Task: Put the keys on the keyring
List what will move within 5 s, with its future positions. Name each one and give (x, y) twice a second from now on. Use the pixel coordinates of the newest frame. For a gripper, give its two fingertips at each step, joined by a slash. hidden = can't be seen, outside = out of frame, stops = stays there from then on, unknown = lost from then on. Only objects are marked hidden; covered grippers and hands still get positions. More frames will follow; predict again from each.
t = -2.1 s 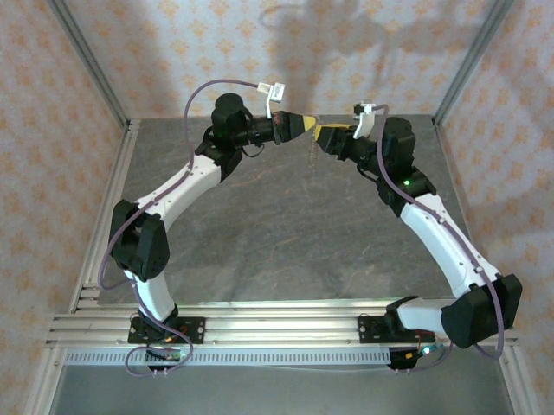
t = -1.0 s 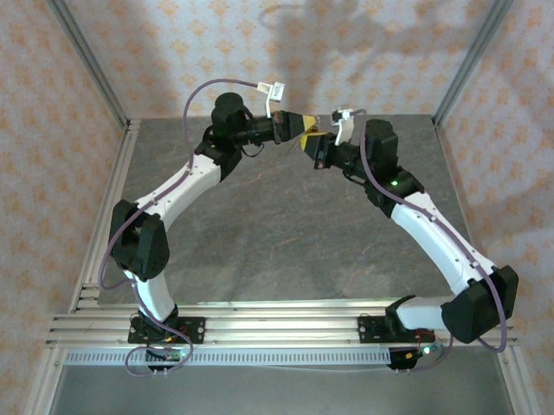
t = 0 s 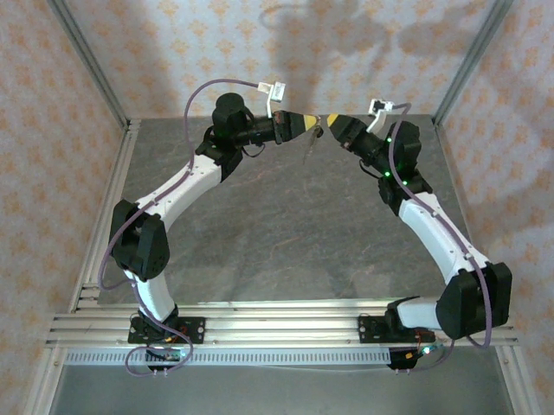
large metal keyring with keys: (313, 141) (292, 142) (304, 143) (311, 144) (319, 145) (320, 151) (315, 159) (315, 154) (320, 139) (312, 141) (308, 154)
robot's left gripper: (314, 119)/(314, 119) (311, 118)/(311, 118) (314, 120)/(314, 120) (316, 125)/(316, 125) (321, 129)/(321, 129) (321, 129)/(321, 129) (321, 129)/(321, 129) (319, 126)/(320, 126) (301, 112)/(304, 113) (301, 114)/(303, 116) (302, 121)/(304, 123)
robot's right gripper: (329, 117)/(332, 119) (311, 131)/(313, 132) (339, 137)/(342, 139) (337, 119)/(341, 123) (329, 119)/(330, 121) (324, 123)/(325, 123) (325, 124)/(325, 124) (324, 122)/(324, 122) (321, 119)/(321, 119) (310, 114)/(310, 114) (308, 119)/(308, 119)

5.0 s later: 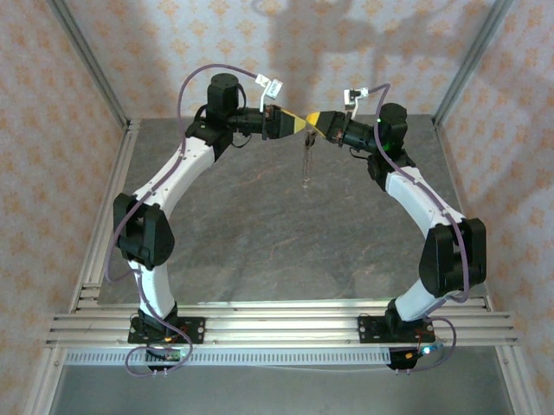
large metal keyring with keys: (308, 155) (303, 151) (307, 149) (309, 150) (311, 146) (315, 146) (315, 150) (319, 153) (311, 153) (309, 155) (304, 150)
robot's left gripper: (302, 121)/(304, 123) (305, 126)/(307, 127) (309, 126)/(309, 126) (311, 125)/(311, 125) (312, 122)/(312, 122) (319, 127)/(319, 127) (321, 130)/(321, 130) (321, 129)/(321, 129) (318, 128)/(318, 128) (311, 127)/(311, 127) (309, 128)/(309, 128)
robot's right gripper: (308, 119)/(308, 119) (308, 119)/(308, 119) (308, 119)/(308, 119) (326, 110)/(328, 114) (332, 136)/(338, 140) (326, 143)/(332, 144) (323, 140)/(325, 140) (325, 145)/(325, 145) (318, 145)/(318, 145) (314, 145)/(314, 145) (319, 145)/(319, 145)

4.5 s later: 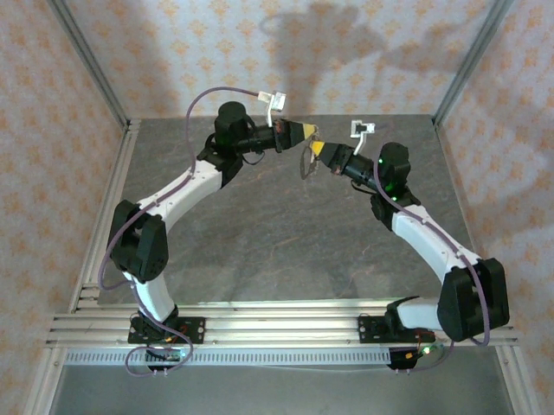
large metal keyring with keys: (309, 155) (304, 150) (301, 148) (305, 144) (306, 137) (307, 135) (308, 135) (304, 135) (314, 131) (319, 128) (314, 127)
robot's left gripper: (311, 127)/(311, 127) (309, 128)/(309, 128) (304, 121)/(304, 121) (302, 116)/(302, 116) (304, 108)/(304, 108) (305, 105)/(305, 105) (306, 105)/(306, 105) (306, 105)/(306, 105) (299, 102)/(302, 102) (294, 87)/(298, 91) (309, 102)/(312, 104)
robot's right gripper: (314, 145)/(314, 145) (319, 145)/(319, 145) (307, 142)/(307, 142) (314, 149)/(318, 152) (346, 117)/(348, 122) (319, 102)/(319, 106) (314, 101)/(314, 104) (311, 104)/(311, 104) (317, 109)/(317, 109) (320, 98)/(320, 98) (318, 99)/(318, 99)

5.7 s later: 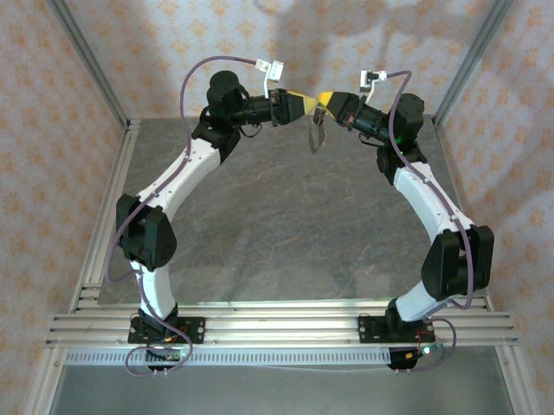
robot's right gripper: (318, 98)/(318, 98) (318, 99)/(318, 99) (318, 99)/(318, 99) (319, 99)/(319, 99) (320, 96)/(321, 99) (343, 93)/(346, 97) (330, 107)/(335, 110) (322, 111)/(326, 113) (319, 113)/(319, 113) (314, 122)/(314, 122) (316, 121)/(316, 121)

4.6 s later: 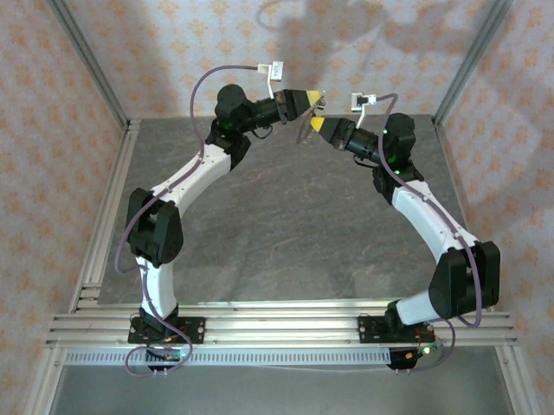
robot's right gripper: (312, 122)/(312, 122) (316, 121)/(316, 121) (307, 123)/(307, 123) (328, 135)/(330, 137) (342, 109)/(345, 112) (330, 93)/(331, 97) (328, 85)/(329, 89) (323, 86)/(324, 89) (321, 87)/(322, 88) stops

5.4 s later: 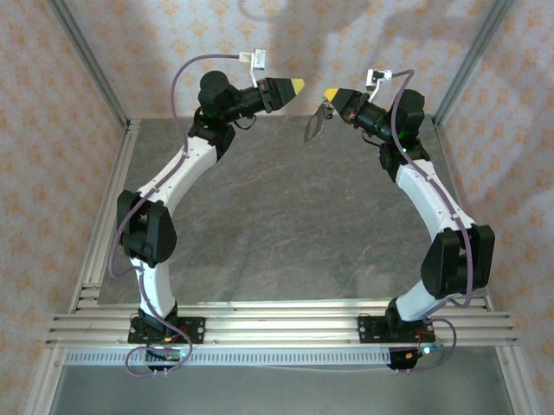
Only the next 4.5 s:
large metal keyring with keys: (318, 121) (316, 124) (315, 124) (315, 125) (316, 125) (317, 124) (319, 126) (320, 124) (320, 145) (319, 149)
robot's left gripper: (299, 81)/(302, 82) (305, 88)/(307, 90) (308, 97)/(310, 99) (314, 97)/(316, 99) (317, 97)/(318, 98) (319, 98)/(319, 98) (319, 101)/(319, 101) (318, 101)/(318, 101) (317, 118)/(317, 118) (317, 129)/(317, 129)
robot's right gripper: (326, 93)/(326, 93) (319, 98)/(319, 98) (320, 93)/(320, 93) (320, 93)/(320, 93) (319, 94)/(319, 94) (320, 93)/(320, 95) (348, 87)/(350, 92) (334, 124)/(340, 127) (329, 142)/(335, 141) (328, 144)/(332, 141)

